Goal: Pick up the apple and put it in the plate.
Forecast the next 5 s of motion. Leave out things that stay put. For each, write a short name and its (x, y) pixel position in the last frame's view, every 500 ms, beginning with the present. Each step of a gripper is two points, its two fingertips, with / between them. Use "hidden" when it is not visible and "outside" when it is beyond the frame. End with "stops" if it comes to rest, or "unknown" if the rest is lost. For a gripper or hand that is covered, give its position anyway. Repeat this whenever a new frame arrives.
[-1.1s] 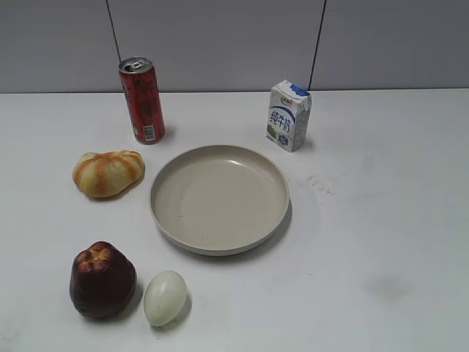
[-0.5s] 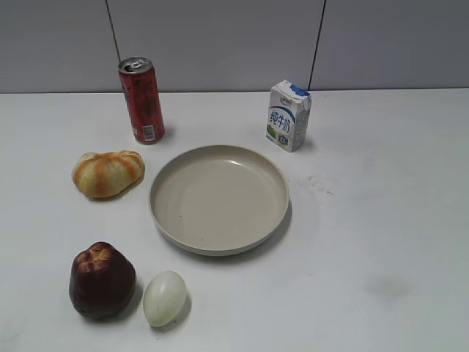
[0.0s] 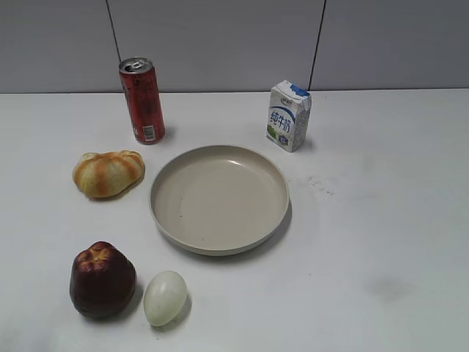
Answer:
dark red apple: (103, 280) (103, 280) (102, 279) (112, 245) (176, 132) (213, 171) (214, 177) (215, 181) stops
black robot gripper: outside (65, 247)/(46, 223) (109, 282)/(89, 263) (121, 254)/(101, 236) (188, 137)/(166, 123) (220, 162)/(195, 148) (189, 102)/(160, 84) (169, 64)/(137, 43) outside outside outside

